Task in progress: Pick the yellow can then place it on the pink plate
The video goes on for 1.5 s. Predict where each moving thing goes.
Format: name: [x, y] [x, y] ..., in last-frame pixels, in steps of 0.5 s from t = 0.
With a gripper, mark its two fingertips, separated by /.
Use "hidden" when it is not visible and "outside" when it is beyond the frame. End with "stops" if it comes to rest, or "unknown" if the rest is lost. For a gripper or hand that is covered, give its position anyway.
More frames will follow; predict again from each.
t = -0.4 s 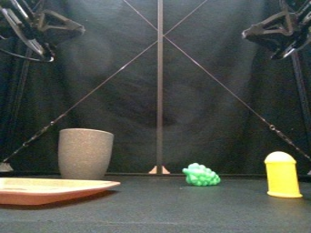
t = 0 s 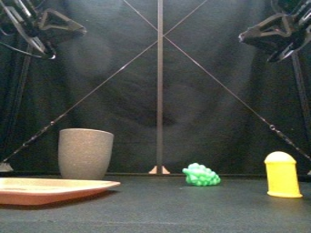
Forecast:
right gripper: [239, 39]/[241, 36] [248, 54]/[251, 53] [266, 115]/[293, 114] [270, 154]/[308, 157]

